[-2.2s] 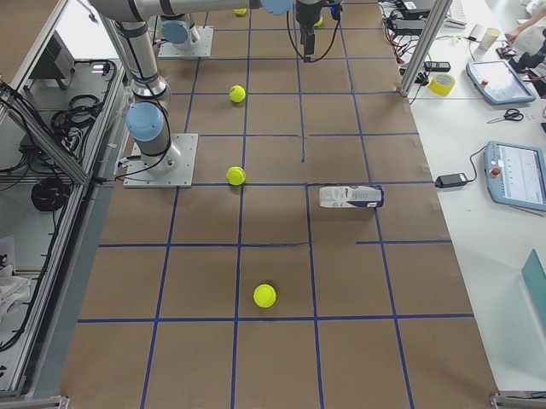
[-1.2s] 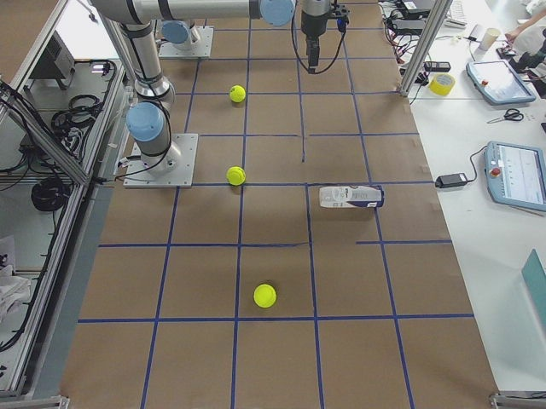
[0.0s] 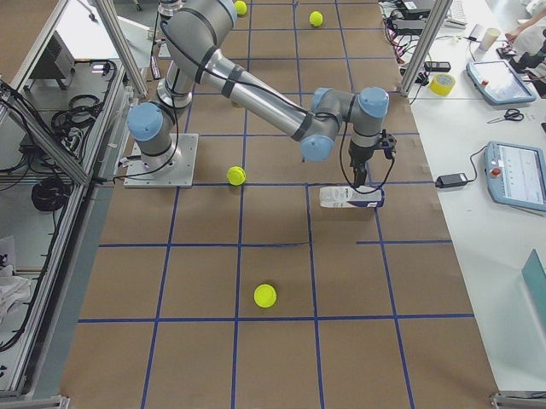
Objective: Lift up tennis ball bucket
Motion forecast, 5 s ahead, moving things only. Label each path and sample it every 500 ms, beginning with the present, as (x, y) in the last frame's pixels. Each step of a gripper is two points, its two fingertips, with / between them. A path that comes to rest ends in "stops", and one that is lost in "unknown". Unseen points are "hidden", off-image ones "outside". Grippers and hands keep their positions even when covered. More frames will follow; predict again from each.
clear tennis ball can: (352, 197) (352, 197) (352, 197) (352, 197) (352, 173) (346, 125) (338, 97) (329, 79) (314, 75) (303, 72) (302, 72)
robot's right gripper: (353, 167)/(356, 187) (356, 186)/(360, 205) (351, 189)/(355, 209) (350, 191)/(354, 208) (350, 178)/(355, 192) (345, 120)/(354, 132) (333, 83)/(347, 91) (319, 70)/(334, 72) (300, 67)/(314, 65) (293, 74)/(307, 71) (290, 76)/(308, 73)

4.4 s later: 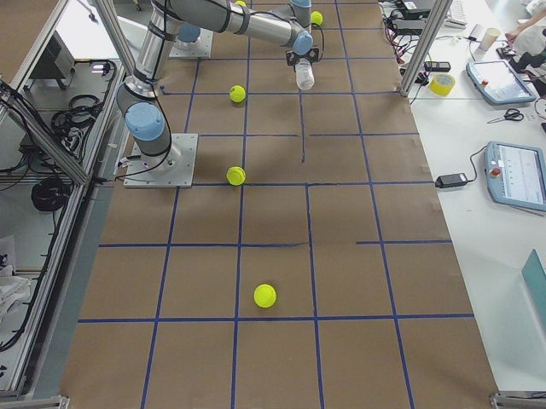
robot's left gripper: outside outside outside outside (297, 5)/(301, 6) (299, 26)/(303, 25) (299, 43)/(303, 41) (297, 53)/(299, 51) (296, 57)/(299, 55) (296, 61)/(298, 60) (308, 52)/(309, 51)
robot's right gripper: (294, 72)/(308, 69) (291, 76)/(308, 74) (292, 70)/(311, 68) (303, 57)/(324, 59) (306, 54)/(328, 60) (303, 51)/(323, 63) (298, 48)/(308, 64) (297, 44)/(300, 62) stops

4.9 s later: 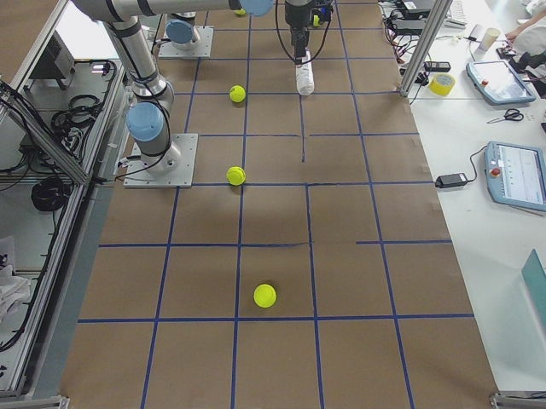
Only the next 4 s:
clear tennis ball can: (304, 72) (315, 59) (326, 46) (331, 42) (332, 46) stops
robot's left gripper: (305, 55)/(305, 55) (324, 35)/(324, 35) (332, 25)/(332, 25) (332, 30)/(332, 30) (331, 39)/(331, 39) (330, 35)/(331, 44) (329, 18)/(330, 30) outside/(323, 2) outside

